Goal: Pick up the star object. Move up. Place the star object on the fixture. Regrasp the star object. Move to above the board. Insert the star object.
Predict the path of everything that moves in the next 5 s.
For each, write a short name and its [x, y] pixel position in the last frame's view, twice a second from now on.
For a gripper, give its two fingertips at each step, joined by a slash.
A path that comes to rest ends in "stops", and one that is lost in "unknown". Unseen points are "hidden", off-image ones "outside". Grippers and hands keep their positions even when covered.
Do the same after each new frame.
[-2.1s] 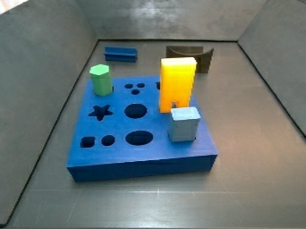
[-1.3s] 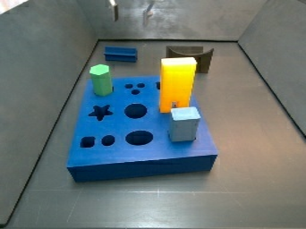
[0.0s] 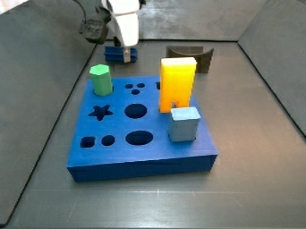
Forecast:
gripper: [128, 61]/[119, 49] [127, 60]/[120, 49] [125, 58]/[119, 46] [124, 57]/[119, 45] [135, 54]/[128, 43] [139, 50]/[134, 39] [139, 54]/[135, 43] [127, 63]/[129, 51] [127, 62]/[128, 55] stops

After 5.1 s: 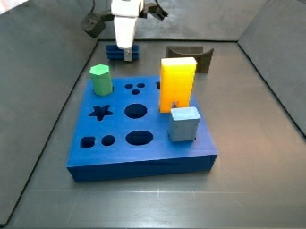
blue star peg: [122, 52] [121, 41] [120, 27] [119, 12] [119, 2] [129, 1] [142, 5] [155, 7] [170, 3] [181, 0] [187, 0]
gripper: [130, 60]/[131, 54] [128, 48]/[129, 43] [128, 35]/[129, 31] [127, 20]/[128, 17] [126, 2]/outside [139, 6]/[135, 3] [155, 10]/[146, 6] [168, 11]/[157, 9] [182, 3]/[168, 4] [188, 2]/[174, 3] [194, 3]/[180, 3]

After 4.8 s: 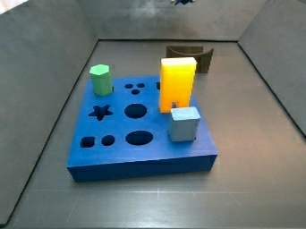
blue star peg: [184, 0] [191, 0] [190, 16] [190, 35] [189, 47] stops
gripper: [192, 2]/[178, 3] [198, 3]/[184, 3] [195, 27]/[182, 27] [194, 48]/[182, 48] [203, 54]/[176, 53] [207, 36]/[178, 36] [211, 20]/[181, 19] outside [219, 2]/outside [217, 1]/outside outside

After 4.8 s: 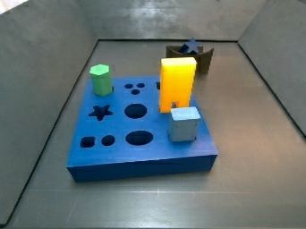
blue star peg: [189, 47] [189, 47] [189, 47] [189, 47] [189, 47] [190, 45] [194, 34] [198, 22] [200, 15] hidden hidden
gripper: [216, 0]/outside outside outside [210, 3]/[178, 1] [205, 26]/[175, 25] [202, 45]/[174, 45] [194, 51]/[182, 51] [202, 30]/[189, 31] [212, 5]/[198, 6] outside outside

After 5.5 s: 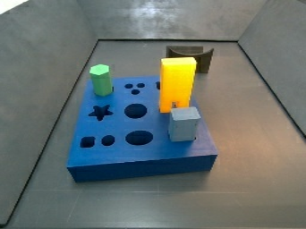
blue star peg: hidden hidden hidden [142, 0] [127, 21] [112, 43] [99, 64] [90, 81] [85, 89] [86, 89] [88, 89]
gripper: outside outside outside outside outside [119, 34]/[94, 31] [112, 62]/[92, 57] [99, 83]/[83, 77] [93, 89]/[78, 82] [95, 89]/[80, 82] [103, 88]/[88, 82]

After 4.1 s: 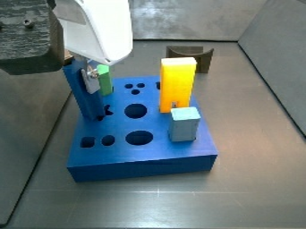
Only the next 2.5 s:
blue star peg: [85, 90] [87, 89] [88, 89] [90, 88] [88, 99] [90, 113]
blue shape board: [141, 126] [139, 126] [138, 125] [137, 125] [132, 125] [131, 126]
tall yellow block: [177, 85] [176, 85] [175, 85] [175, 85] [169, 85] [168, 86]
light blue rectangular block: [184, 124] [183, 124] [182, 124] [181, 124] [175, 124] [175, 125]
gripper: [93, 89]/[78, 82] [98, 89]/[82, 82] [103, 88]/[87, 82] [99, 89]/[82, 83] [100, 98]/[83, 93] [100, 110]/[84, 104]

